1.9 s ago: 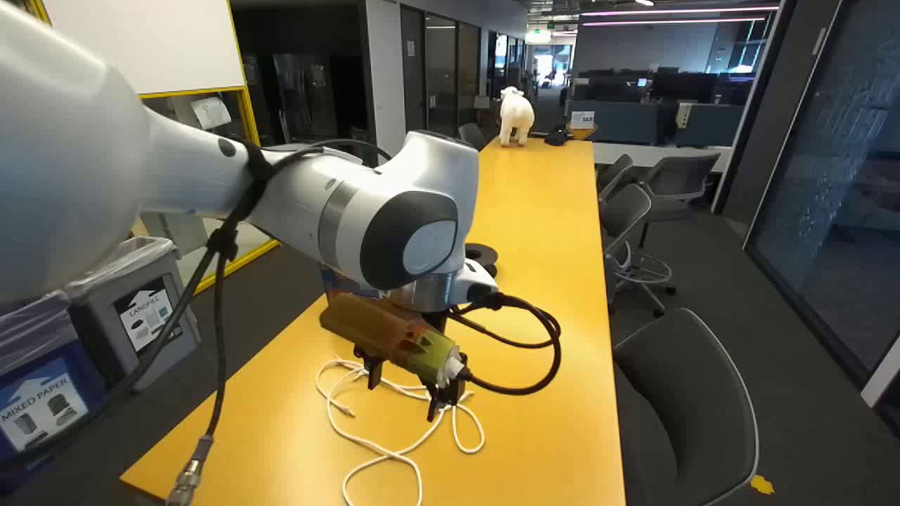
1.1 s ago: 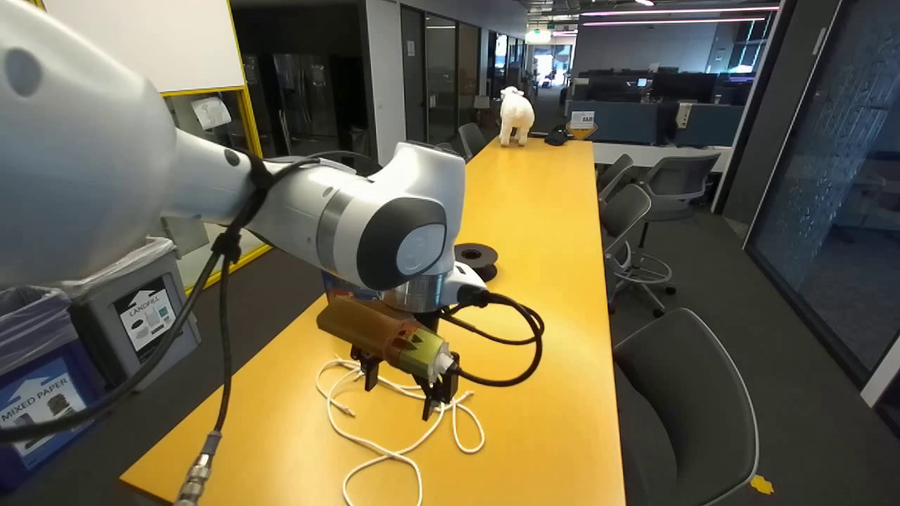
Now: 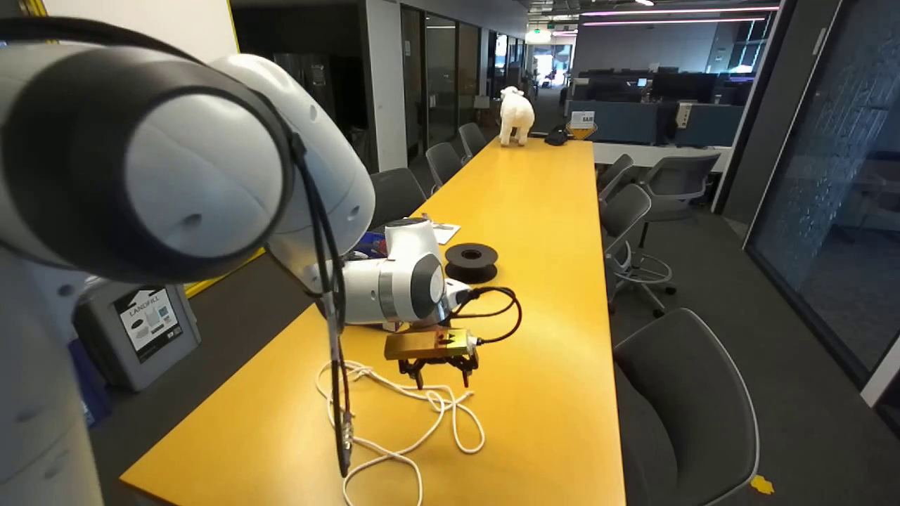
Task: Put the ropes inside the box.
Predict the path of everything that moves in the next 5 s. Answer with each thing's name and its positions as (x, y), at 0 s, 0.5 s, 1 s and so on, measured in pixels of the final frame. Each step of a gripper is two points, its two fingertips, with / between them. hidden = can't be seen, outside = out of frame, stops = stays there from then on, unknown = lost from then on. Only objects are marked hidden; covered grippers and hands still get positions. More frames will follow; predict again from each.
gripper: (465, 383)/(423, 387) (465, 391)/(426, 395) (464, 395)/(425, 400) (465, 402)/(427, 406) (467, 400)/(431, 405) (471, 400)/(435, 403) (473, 401)/(436, 403) (475, 404)/(438, 403) (475, 404)/(438, 403) (470, 403)/(444, 402) (458, 400)/(454, 400)

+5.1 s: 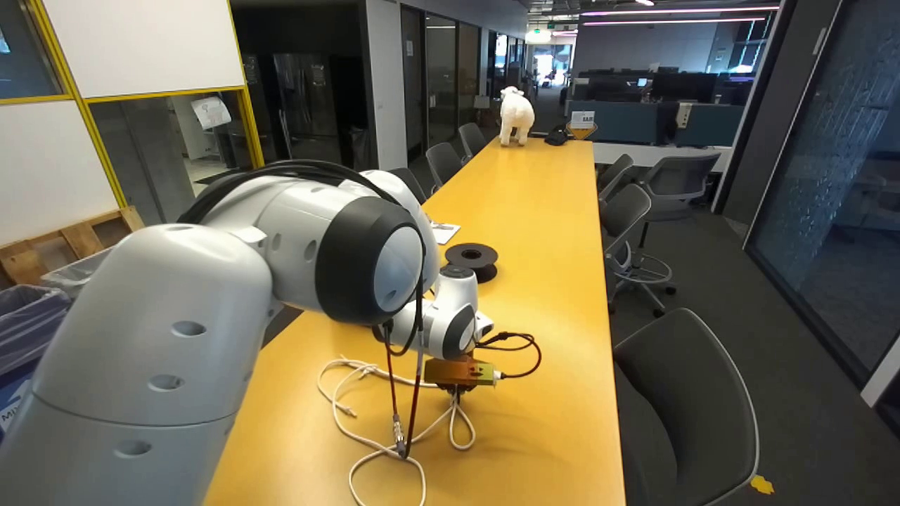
white rope: (395, 422) (392, 418) (390, 390) (389, 356) (387, 323) (376, 304) (370, 306) (368, 313) (368, 317) stops
gripper: (457, 400)/(455, 400) (451, 394)/(449, 394) (432, 345)/(429, 345) (400, 280)/(398, 279) (375, 231)/(374, 229) (368, 198)/(367, 197) (382, 193)/(381, 191) (398, 223)/(397, 222) (392, 230)/(391, 229) (373, 259)/(373, 257) (369, 280)/(369, 279)

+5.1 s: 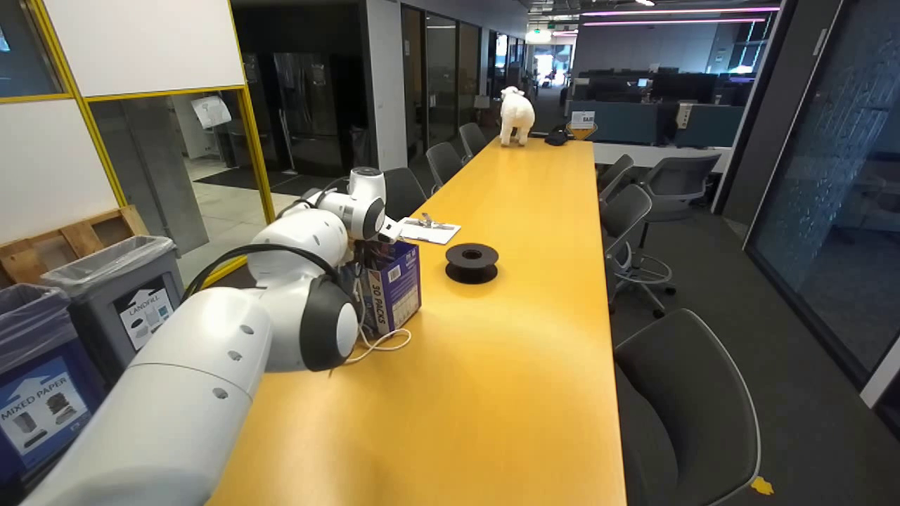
gripper: (369, 282)/(369, 281) (373, 283)/(366, 273) (382, 256)/(365, 240) (371, 231)/(351, 217) (342, 244)/(316, 237) (335, 271)/(301, 269) (339, 298)/(301, 298) (356, 306)/(322, 309) (373, 319)/(342, 322) (383, 314)/(353, 315) (387, 312)/(359, 312)

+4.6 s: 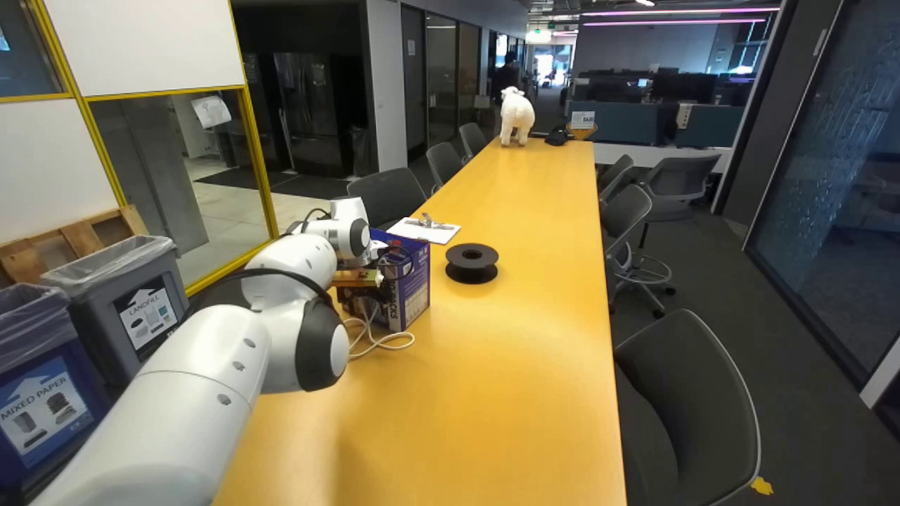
white rope: (366, 319) (367, 319) (369, 318) (370, 318) (370, 318) (373, 313) (379, 306) (395, 290) (402, 264) (406, 236) (411, 208)
gripper: (384, 314)/(355, 314) (388, 312)/(360, 312) (389, 313)/(361, 312) (383, 316)/(368, 316) (376, 316)/(375, 316) (376, 316)/(375, 316) (384, 301)/(384, 300) (398, 275)/(397, 275) (410, 233)/(409, 232) (415, 173)/(414, 172) (402, 115)/(401, 114)

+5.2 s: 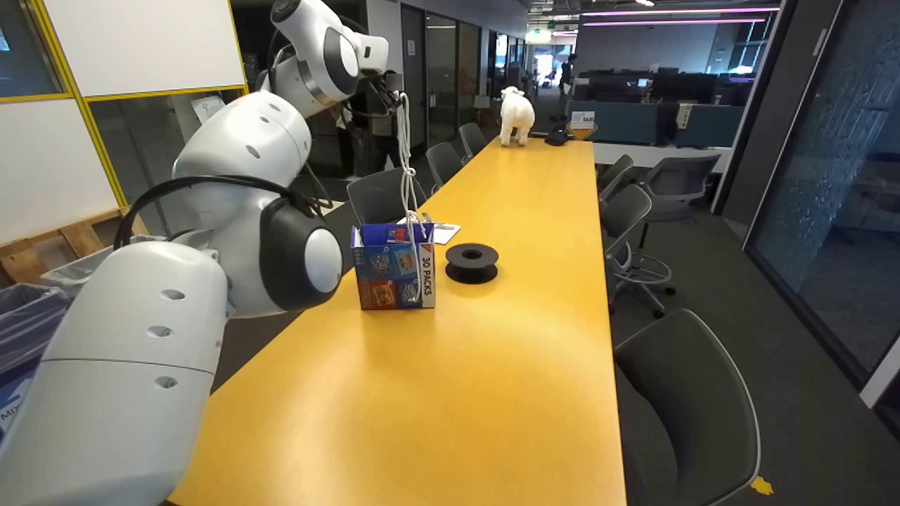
white rope: (409, 197) (408, 204) (405, 221) (405, 245) (406, 257) (407, 267) (408, 276) stops
gripper: (399, 103)/(399, 102) (400, 105)/(399, 104) (395, 134)/(395, 132) (392, 178)/(392, 177) (399, 207)/(399, 206) (400, 227)/(398, 223) (403, 240)/(394, 224) (406, 244)/(392, 225) (410, 248)/(391, 233) (416, 278)/(394, 265) (414, 315)/(393, 302)

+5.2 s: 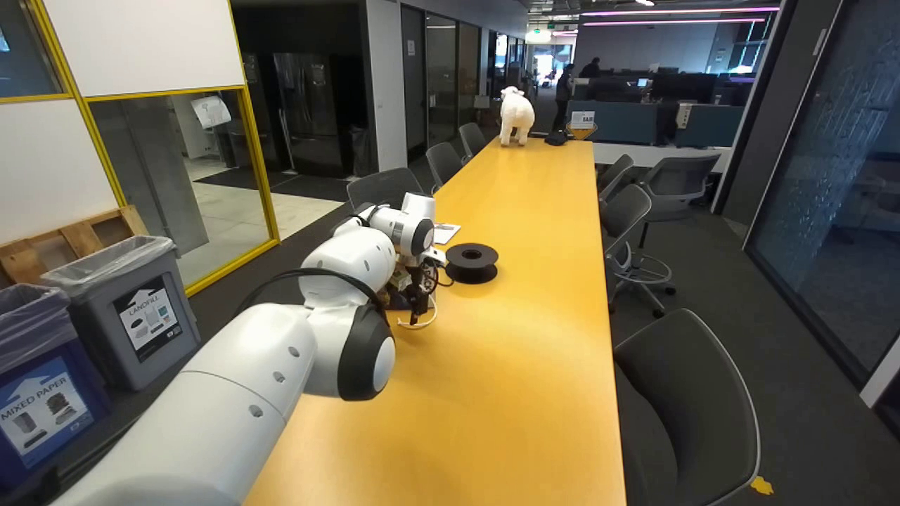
white rope: (408, 277) (408, 277) (408, 277) (408, 277) (408, 277) (408, 277) (408, 277) (409, 279) (410, 278) (413, 264) (409, 246)
gripper: (414, 324)/(394, 309) (414, 333)/(398, 316) (415, 334)/(402, 318) (421, 334)/(410, 317) (427, 335)/(417, 319) (429, 337)/(419, 321) (426, 337)/(421, 328) (423, 333)/(422, 332) (428, 323)/(428, 322) (431, 270)/(431, 269) (409, 203)/(409, 202)

